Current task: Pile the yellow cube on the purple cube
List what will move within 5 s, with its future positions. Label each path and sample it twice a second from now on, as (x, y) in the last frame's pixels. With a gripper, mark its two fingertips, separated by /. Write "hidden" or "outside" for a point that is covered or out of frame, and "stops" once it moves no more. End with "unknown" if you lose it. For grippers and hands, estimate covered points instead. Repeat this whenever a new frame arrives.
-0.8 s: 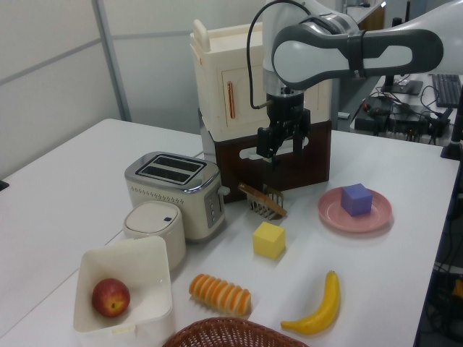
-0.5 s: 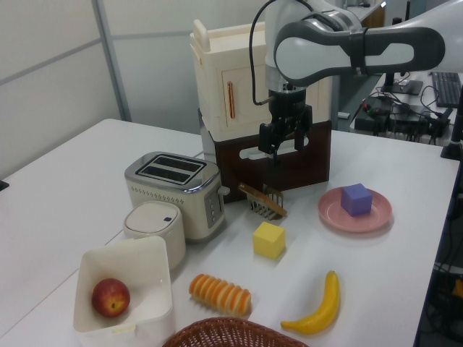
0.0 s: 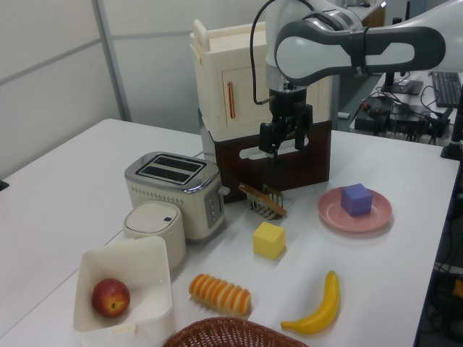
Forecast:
yellow cube: (269, 240) (269, 240) (269, 240) (269, 240) (269, 240) (269, 240) (269, 240) (270, 239) (271, 231) (282, 192) (309, 163)
gripper: (299, 150)/(274, 165) (286, 163)/(262, 178) (293, 186)/(272, 205) (290, 200)/(272, 220) (281, 206)/(263, 227) (277, 211)/(259, 231) (280, 221)/(264, 243) (279, 226)/(264, 248) (276, 226)/(266, 241) (289, 182)/(276, 194) (317, 154)/(300, 163)

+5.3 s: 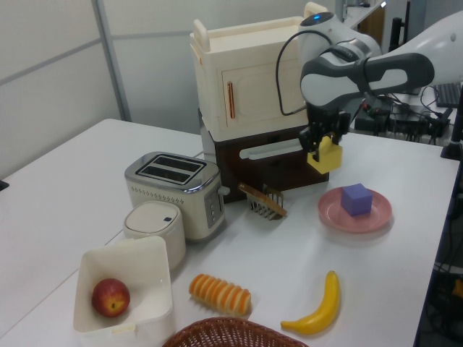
yellow cube: (324, 155) (351, 155) (358, 158) (353, 169) (354, 174) (357, 179) (359, 180) stops
gripper: (333, 151)/(316, 159) (363, 151)/(346, 158) (369, 154)/(353, 161) (362, 166)/(346, 174) (363, 171)/(348, 178) (366, 174)/(351, 183) (370, 173)/(351, 185) (372, 169)/(348, 184) (349, 147)/(322, 160) (323, 131)/(294, 144) (302, 133)/(276, 149)

